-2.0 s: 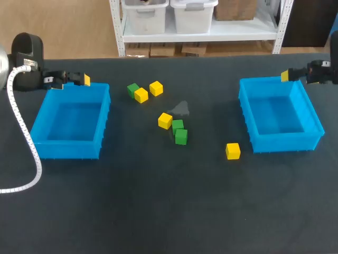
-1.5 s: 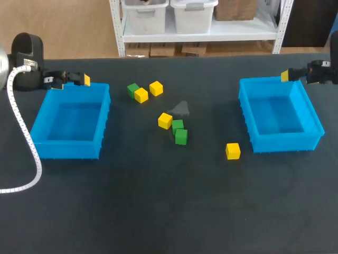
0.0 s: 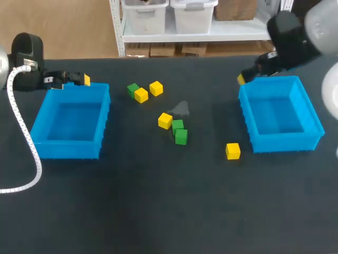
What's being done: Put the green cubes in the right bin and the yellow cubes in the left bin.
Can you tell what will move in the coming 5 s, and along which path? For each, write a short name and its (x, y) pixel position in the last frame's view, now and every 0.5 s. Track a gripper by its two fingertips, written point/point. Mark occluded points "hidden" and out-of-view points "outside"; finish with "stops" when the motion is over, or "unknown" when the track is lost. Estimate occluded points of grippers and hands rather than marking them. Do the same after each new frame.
green cube: (181, 137) (181, 137) (181, 137) (181, 137) (181, 137) (181, 137) (198, 118) (214, 98) (242, 91) (271, 94) (270, 108)
robot's right gripper: (241, 82)/(266, 74) (207, 105)/(232, 94) (188, 127)/(213, 117) (173, 132)/(200, 124) (173, 140)/(199, 131) (169, 144)/(190, 136) (177, 139)/(189, 133) (197, 110)/(209, 105) (246, 78)/(260, 76) (264, 93)/(284, 90) (232, 87)/(261, 74)

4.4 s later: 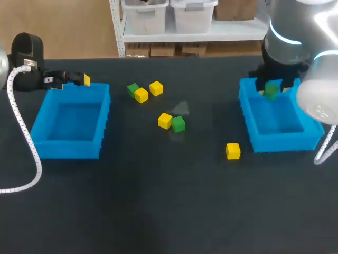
green cube: (271, 91) (270, 108) (270, 108) hidden hidden hidden hidden hidden hidden (270, 108) (270, 108)
green cube: (178, 124) (178, 124) (178, 124) (178, 124) (178, 124) (179, 125) (189, 113) (213, 106) (244, 108) (274, 110) (286, 112)
robot's right gripper: (264, 92)/(281, 90) (239, 84)/(269, 74) (199, 108)/(224, 91) (174, 122)/(199, 107) (171, 129)/(195, 114) (171, 132)/(193, 119) (184, 120)/(192, 115) (214, 89)/(224, 85) (261, 84)/(272, 81) (289, 85)/(303, 81) (282, 79)/(305, 67)

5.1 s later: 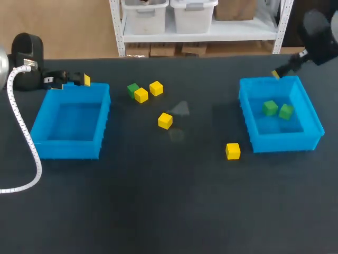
robot's right gripper: (277, 75)/(299, 61) (222, 64)/(243, 47) (177, 64)/(196, 46) (159, 62)/(177, 45) (148, 66)/(166, 51) (134, 71)/(155, 58) (129, 76)/(150, 63) (126, 82)/(147, 69) (125, 86)/(145, 72) (124, 87)/(144, 74) (124, 91)/(145, 77)

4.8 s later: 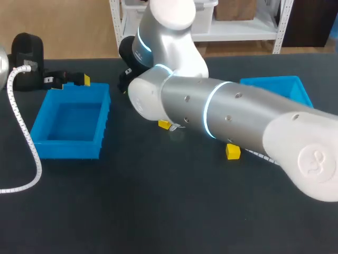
green cube: hidden hidden hidden hidden hidden (145, 63) (164, 47) (187, 25) (231, 34) (274, 46) (293, 67)
robot's right gripper: (124, 91)/(145, 77) (125, 92)/(145, 79) (126, 92)/(147, 79) (133, 89)/(143, 82) (135, 84)/(142, 80) (135, 65)/(143, 60) (150, 39)/(158, 35) (183, 22)/(192, 19) (228, 31)/(237, 28) (270, 43)/(280, 40) (286, 66)/(296, 62)

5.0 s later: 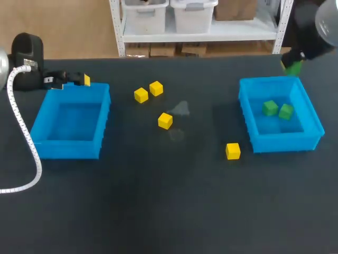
green cube: (293, 67) (289, 91) (280, 98) (278, 99) stops
robot's left gripper: (62, 86)/(87, 83) (62, 86)/(87, 83) (62, 86)/(87, 83) (62, 86)/(87, 83) (62, 85)/(87, 83) (76, 62)/(101, 70) (108, 63)/(130, 73) (130, 79)/(153, 88) (143, 93)/(166, 102) (150, 105)/(174, 114) (152, 114)/(176, 123)
robot's right gripper: (286, 66)/(296, 62) (282, 89)/(291, 85) (276, 88)/(291, 82) (274, 90)/(300, 80) stops

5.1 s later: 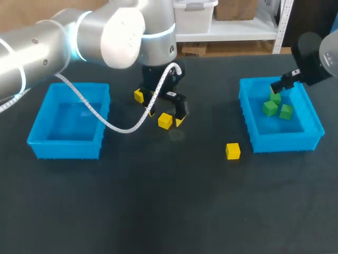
yellow cube: (165, 121) (165, 121) (164, 113) (130, 112) (96, 111) (74, 114) (69, 123) (67, 127) stops
robot's left gripper: (153, 115)/(176, 124) (157, 118)/(173, 124) (159, 112)/(167, 116) (124, 78)/(133, 79) (79, 97)/(90, 98) (62, 108)/(79, 109) (70, 79)/(100, 87) (108, 70)/(131, 82) (124, 75)/(143, 89) (127, 85)/(145, 97) (129, 90)/(147, 103)

